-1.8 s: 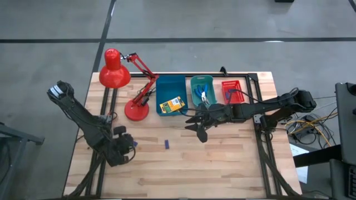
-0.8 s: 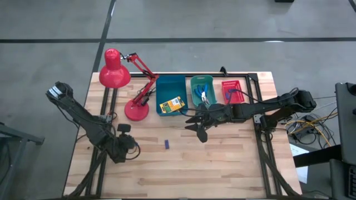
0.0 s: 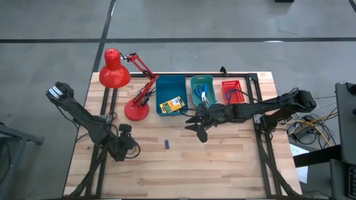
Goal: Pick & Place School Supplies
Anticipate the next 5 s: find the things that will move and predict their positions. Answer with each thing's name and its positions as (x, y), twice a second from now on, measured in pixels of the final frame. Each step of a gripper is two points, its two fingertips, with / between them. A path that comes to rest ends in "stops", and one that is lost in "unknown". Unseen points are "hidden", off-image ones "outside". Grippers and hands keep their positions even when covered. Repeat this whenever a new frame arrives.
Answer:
small blue block: hidden (134, 144) (134, 144) (135, 144) (138, 143) (147, 139) (160, 132) (170, 132) (177, 135) (176, 139) (175, 142)
robot's left gripper: (133, 140)/(132, 146) (133, 137)/(132, 144) (133, 137)/(132, 144) (133, 141)/(133, 144) (135, 142)/(135, 145) (146, 140)/(146, 143) (159, 130)/(160, 133) (170, 133)/(171, 135) (176, 133)/(176, 134) (176, 136)/(176, 138) (175, 141)/(175, 143)

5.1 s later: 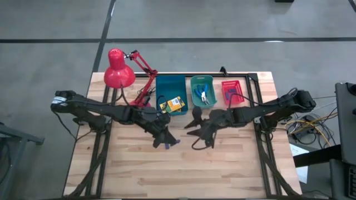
small blue block: (175, 143) (175, 143) (175, 143) (175, 143) (175, 143) (175, 142) (176, 141) (194, 126) hidden hidden hidden
robot's left gripper: (175, 141)/(176, 143) (176, 141)/(176, 143) (176, 142)/(176, 144) (176, 142)/(176, 144) (176, 142)/(176, 144) (176, 141)/(177, 145) (175, 142)/(177, 147) (174, 145)/(175, 150) (177, 138)/(178, 145) (178, 134)/(180, 141) (179, 133)/(180, 140)
robot's right gripper: (187, 134)/(184, 129) (181, 144)/(178, 139) (177, 144)/(174, 140) (176, 143)/(176, 142) (176, 143)/(176, 142) (176, 142)/(176, 142) (177, 142)/(177, 142) (190, 129)/(190, 129) (220, 102)/(221, 102) (237, 91)/(237, 90) (233, 90)/(233, 90)

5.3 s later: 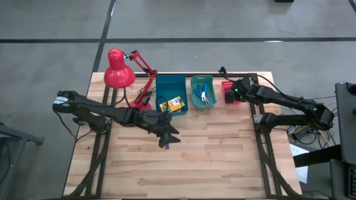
robot's left gripper: (179, 133)/(180, 140) (179, 133)/(180, 140) (179, 133)/(180, 140) (178, 132)/(180, 140) (168, 135)/(174, 142) (163, 143)/(171, 146) (161, 147)/(168, 150) (159, 148)/(168, 148) (159, 144)/(167, 144) (162, 145)/(170, 144) (163, 143)/(172, 144)

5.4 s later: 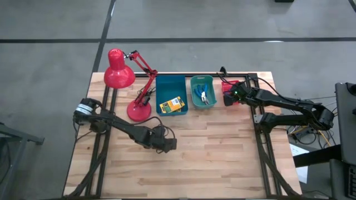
small blue block: hidden hidden hidden hidden hidden hidden hidden hidden hidden (206, 123) (203, 115)
robot's left gripper: (164, 145)/(173, 145) (162, 145)/(171, 145) (158, 140)/(168, 140) (161, 143)/(170, 144) (161, 144)/(166, 145) (162, 145)/(165, 145) (165, 146)/(168, 146) (192, 134)/(194, 136) (207, 130)/(208, 134) (205, 122)/(207, 126) (200, 111)/(201, 114)

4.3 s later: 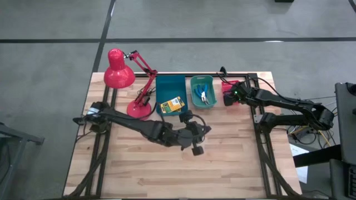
small blue block: (208, 128) (204, 116) (203, 114) stops
robot's left gripper: (207, 126)/(208, 130) (201, 114)/(203, 117) (200, 109)/(201, 113) (200, 109)/(201, 113) (201, 111)/(202, 114) (200, 110)/(201, 114) (200, 110)/(201, 114) (199, 111)/(200, 114) (199, 111)/(200, 115) (199, 111)/(200, 116) (195, 109)/(197, 115)
robot's right gripper: (231, 95)/(236, 94) (231, 95)/(236, 94) (225, 98)/(230, 97) (217, 106)/(217, 103) (213, 106)/(214, 105) (205, 109)/(206, 108) (200, 116)/(201, 114) stops

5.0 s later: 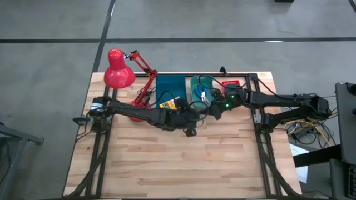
small blue block: (202, 112) (215, 101) (225, 96) (228, 97) (228, 98) (229, 98) (229, 98) hidden (229, 98) stops
robot's left gripper: (195, 109)/(197, 115) (195, 105)/(199, 112) (189, 99)/(192, 107) (189, 104)/(191, 113) (189, 103)/(191, 112) (188, 101)/(190, 110) (186, 96)/(189, 105) (177, 100)/(179, 109) (160, 108)/(162, 115) (151, 109)/(152, 116) (149, 110)/(150, 117)
robot's right gripper: (200, 113)/(201, 113) (213, 102)/(213, 102) (229, 93)/(229, 93) (232, 91)/(232, 91) (230, 93)/(233, 93) (223, 91)/(227, 91) (227, 92)/(226, 88) (206, 106)/(205, 102) (203, 114)/(202, 111) (218, 116)/(217, 113) (224, 120)/(223, 118)

